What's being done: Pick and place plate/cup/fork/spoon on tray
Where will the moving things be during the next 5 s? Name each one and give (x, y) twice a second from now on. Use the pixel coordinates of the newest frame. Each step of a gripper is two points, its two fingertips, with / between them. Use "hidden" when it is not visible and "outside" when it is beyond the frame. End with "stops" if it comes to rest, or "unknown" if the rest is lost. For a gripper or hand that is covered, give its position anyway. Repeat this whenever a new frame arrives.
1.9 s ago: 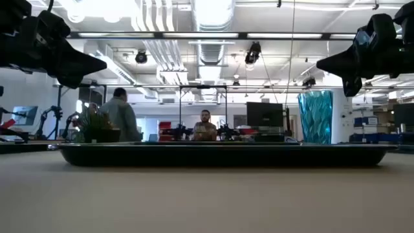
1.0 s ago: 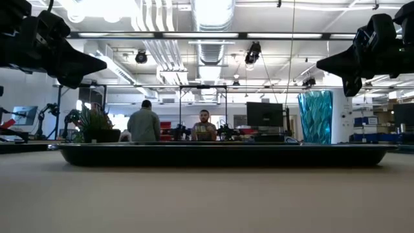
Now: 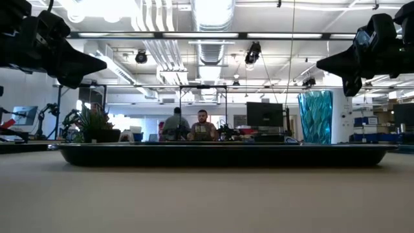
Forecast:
robot's left gripper: (105, 67)/(105, 67) (105, 67)/(105, 67) (106, 34)/(106, 34) (97, 0)/outside outside outside (103, 10)/outside (47, 66)/(47, 50) outside outside outside
robot's right gripper: (319, 80)/(319, 80) (329, 39)/(329, 39) (341, 13)/(341, 13) (338, 16)/(338, 16) (340, 14)/(340, 14) outside outside outside stops

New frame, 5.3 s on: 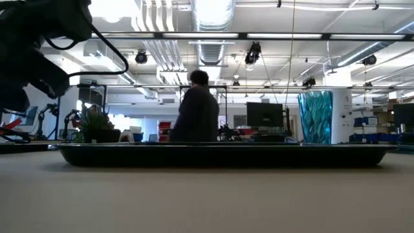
fork with orange handle: hidden hidden hidden hidden hidden hidden hidden (14, 116) (39, 94) (77, 94) (109, 100)
robot's left gripper: outside outside outside outside outside outside outside (47, 102)/(47, 102) (76, 64)/(76, 64) (132, 44)/(132, 44) (149, 72)/(149, 72)

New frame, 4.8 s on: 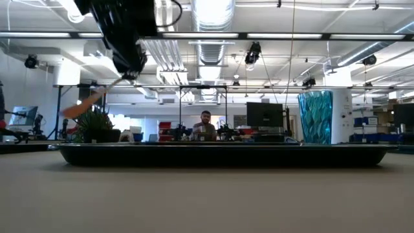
fork with orange handle: (100, 94) (122, 109) (115, 131) (110, 139) (106, 145) (106, 149) stops
robot's left gripper: (140, 69)/(140, 69) (155, 78)/(155, 78) (143, 107)/(143, 107) (134, 125)/(134, 125) (134, 130)/(134, 129) (135, 134)/(135, 132) (135, 135)/(135, 134) (125, 111)/(125, 108) (59, 82)/(59, 77) (10, 85)/(8, 78) outside

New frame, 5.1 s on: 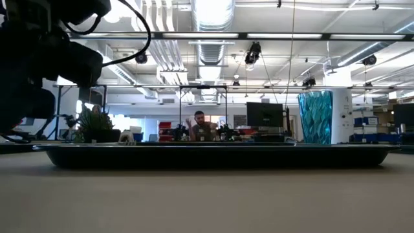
spoon with orange handle: hidden hidden hidden hidden hidden hidden hidden (41, 28) (103, 91) (139, 131) (134, 138)
robot's left gripper: (1, 128)/outside outside outside outside outside outside outside (91, 39)/(91, 39) (154, 67)/(154, 67) (162, 107)/(162, 107) (150, 118)/(150, 118)

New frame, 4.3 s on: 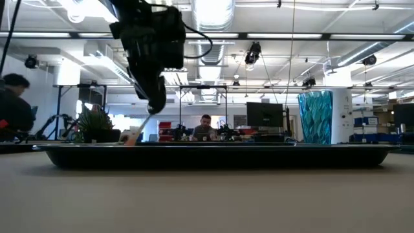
spoon with orange handle: (140, 129) (136, 135) (132, 142) (131, 146) (132, 148) (134, 149) stops
robot's left gripper: (157, 102)/(157, 102) (155, 112)/(155, 112) (150, 125)/(150, 125) (145, 135)/(145, 135) (143, 140)/(144, 138) (144, 140)/(144, 139) (146, 136)/(146, 135) (169, 53)/(170, 51) outside outside outside
robot's right gripper: outside outside outside outside outside outside outside outside (335, 37)/(335, 37) (412, 32)/(412, 32) outside

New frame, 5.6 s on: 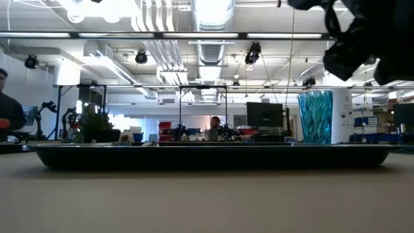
orange plate: hidden hidden hidden hidden hidden (340, 138) (241, 54) (252, 117) (240, 136) (236, 138) (232, 140)
robot's right gripper: outside outside outside outside outside (386, 132)/(386, 132) (281, 60)/(281, 60) (281, 106)/(281, 106) (261, 141)/(261, 141) (254, 150)/(254, 150) (253, 149)/(254, 149)

